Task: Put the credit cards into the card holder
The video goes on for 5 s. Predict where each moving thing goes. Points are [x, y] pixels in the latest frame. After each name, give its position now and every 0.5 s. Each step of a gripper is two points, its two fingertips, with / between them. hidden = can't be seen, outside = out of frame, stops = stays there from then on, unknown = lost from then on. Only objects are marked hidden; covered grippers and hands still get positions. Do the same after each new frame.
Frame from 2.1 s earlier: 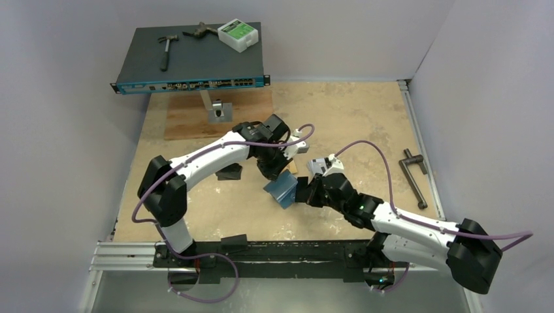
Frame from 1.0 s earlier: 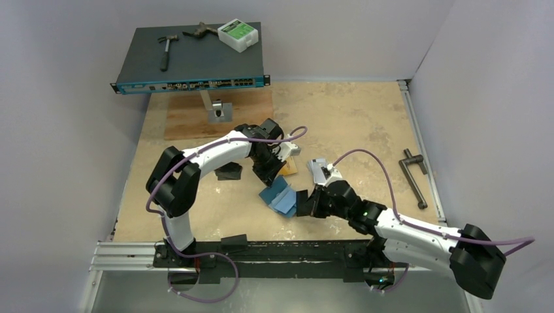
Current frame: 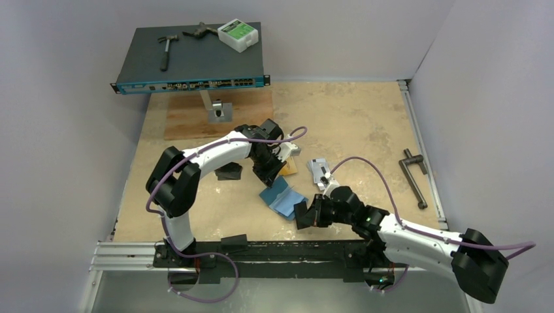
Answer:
black credit card: [302, 215] [304, 220] [303, 220] [304, 221] [303, 221] [302, 222] [303, 224] [302, 225] [301, 224] [297, 218] [292, 210]

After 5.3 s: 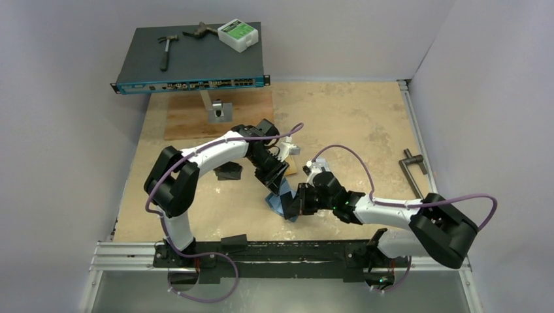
blue card holder: [283, 201] [283, 201] [282, 201] [283, 199] [286, 191] [289, 172] [292, 156] stops
black credit card: [288, 205] [290, 207] [292, 210] [293, 206] [297, 192] [303, 172] [305, 156] [306, 154] [307, 151] [304, 152] [299, 153]
robot's left gripper: [275, 192]/[279, 195] [275, 195]/[276, 196] [273, 197]/[277, 199] [277, 196]/[277, 196] [281, 189]/[281, 189] [280, 161]/[281, 161] [282, 157]/[282, 157] stops
robot's right gripper: [286, 210]/[287, 210] [285, 208]/[286, 208] [290, 215]/[291, 215] [289, 215]/[290, 215] [292, 195]/[293, 195] [297, 170]/[298, 170] [299, 160]/[299, 159] [296, 157]/[296, 156] [300, 153]/[301, 153] [298, 153]/[298, 152] [292, 156]/[292, 156]

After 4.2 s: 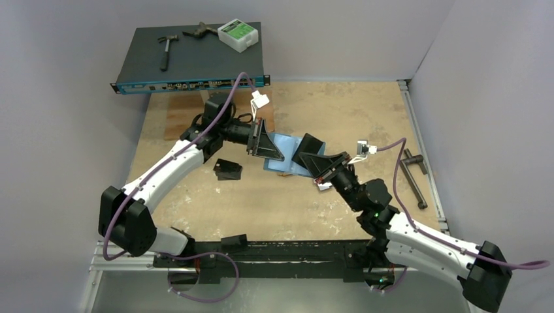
blue card holder: [294, 156] [294, 155] [293, 155] [293, 155] [292, 156] [292, 157] [292, 158] [291, 159] [291, 161] [289, 163] [287, 165]
black credit card: [307, 151] [303, 152] [299, 153] [297, 156] [295, 158] [295, 160] [295, 161] [296, 163] [296, 164] [293, 166] [290, 167]
robot's right gripper: [300, 153]/[301, 153] [297, 153]/[297, 153] [291, 156]/[291, 156] [289, 159]/[290, 159] [287, 162]/[287, 162] [288, 163]/[289, 163] [288, 164]/[288, 164] [287, 166]/[287, 166] [289, 168]/[289, 168] [284, 168]/[285, 168] [281, 171]/[282, 171]

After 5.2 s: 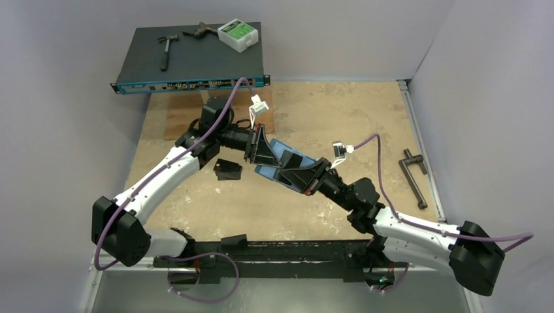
blue card holder: [287, 165] [289, 164] [290, 164] [285, 182] [283, 202] stops
black credit card: [289, 168] [290, 176] [290, 185] [293, 192] [297, 201] [288, 201] [287, 185] [285, 170] [281, 168] [279, 167] [278, 164]
robot's left gripper: [283, 165]/[283, 165] [284, 163]/[284, 163] [284, 163]/[284, 163] [280, 184]/[281, 184] [274, 200]/[279, 199] [260, 186]/[276, 188] [257, 160]/[269, 170] [269, 178]/[268, 190] [273, 174]/[272, 181] [275, 176]/[275, 176] [272, 170]/[272, 170]
robot's right gripper: [280, 171]/[280, 171] [284, 174]/[286, 171] [284, 175]/[285, 175] [298, 177]/[298, 177] [294, 195]/[294, 195] [284, 197]/[285, 197] [281, 180]/[282, 180] [282, 159]/[282, 159] [276, 160]/[276, 160] [275, 160]/[276, 160] [283, 167]/[283, 166]

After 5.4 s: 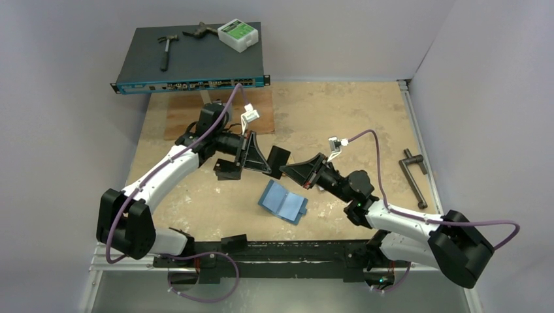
black credit card: [276, 163] [284, 180] [290, 206] [290, 214] [289, 212] [288, 211] [288, 210] [286, 208] [286, 204] stops
robot's left gripper: [272, 170]/[271, 170] [269, 177]/[271, 179] [264, 189]/[275, 190] [267, 196]/[274, 198] [268, 197]/[269, 198] [266, 198]/[271, 199] [263, 193]/[268, 194] [264, 194]/[267, 195] [265, 196]/[268, 197] [265, 198]/[269, 199] [260, 194]/[272, 196]
robot's right gripper: [280, 167]/[281, 166] [289, 179]/[290, 179] [293, 212]/[294, 212] [294, 215]/[295, 215] [293, 213]/[293, 213] [292, 211]/[293, 211] [292, 211]/[292, 212] [291, 210]/[292, 210] [290, 204]/[290, 204] stops

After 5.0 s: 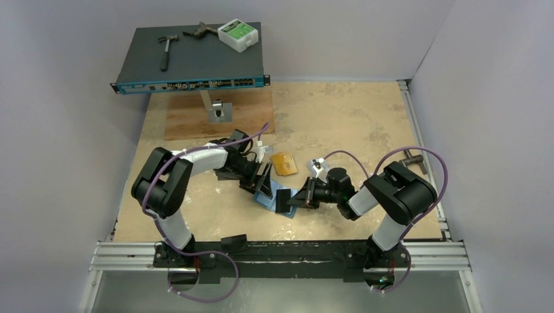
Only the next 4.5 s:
blue card holder: [278, 197] [277, 197] [278, 197] [278, 198] [282, 203] [285, 206] [287, 208] [290, 207] [294, 203] [295, 203]
black credit card: [283, 201] [283, 201] [283, 201] [283, 201] [283, 202] [287, 204] [289, 206] [293, 204] [297, 201] [298, 201]
robot's left gripper: [260, 195]/[272, 197] [252, 188]/[267, 191] [258, 190]/[262, 191] [260, 191]/[260, 191] [263, 198]/[263, 198] [266, 202]/[267, 202] [268, 203]/[269, 203] [269, 205]/[270, 205] [275, 201]/[276, 201] [276, 201]/[276, 201]
robot's right gripper: [287, 202]/[287, 202] [287, 202]/[288, 202] [287, 201]/[288, 202] [287, 201]/[287, 201] [287, 203]/[288, 203] [290, 204]/[291, 205] [293, 206]/[293, 206] [296, 207]/[297, 207] [301, 200]/[302, 200] [302, 202]/[303, 203]

